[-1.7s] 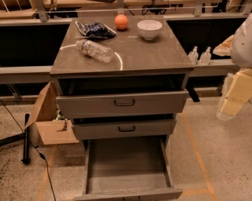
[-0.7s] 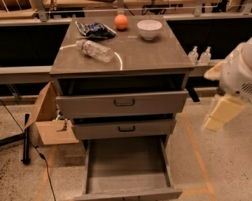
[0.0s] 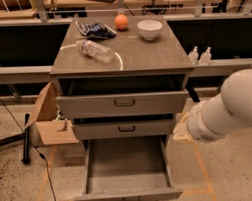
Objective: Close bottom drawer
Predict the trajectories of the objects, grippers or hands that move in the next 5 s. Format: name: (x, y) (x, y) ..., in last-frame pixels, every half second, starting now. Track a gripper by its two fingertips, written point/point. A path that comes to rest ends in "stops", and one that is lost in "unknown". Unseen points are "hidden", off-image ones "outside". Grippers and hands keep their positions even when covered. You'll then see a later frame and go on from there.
robot gripper with yellow fingers: (174, 130)/(174, 138) (167, 139)/(167, 145) (165, 142)/(165, 148) (165, 145)/(165, 150) (164, 152)/(163, 158) (167, 155)/(167, 160) (167, 158)/(167, 163) (165, 161)/(164, 166) (163, 165)/(162, 170) (161, 168)/(160, 173) (159, 176)/(158, 181)

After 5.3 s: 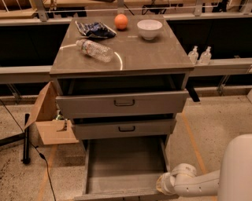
gray drawer with black handle: (128, 168) (128, 168) (128, 168) (128, 168) (128, 168) (128, 168) (128, 168) (127, 163) (127, 158) (126, 153) (126, 147)
robot gripper with yellow fingers: (158, 181)/(157, 188) (159, 186)/(158, 192) (160, 190)/(159, 196) (159, 195)/(158, 199) (157, 197)/(155, 199) (154, 196)/(152, 199) (154, 195)/(151, 198) (153, 188)/(151, 192) (151, 181)/(149, 185) (148, 174)/(146, 178) (144, 167)/(142, 170)

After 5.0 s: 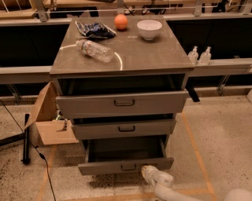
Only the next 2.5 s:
gray drawer with black handle: (126, 147) (125, 143) (125, 141) (125, 140) (125, 139) (125, 138)
robot gripper with yellow fingers: (144, 167)/(142, 170) (147, 162)/(144, 164) (149, 158)/(147, 161) (153, 156)/(150, 158) (153, 153)/(151, 155) (153, 151)/(150, 153)

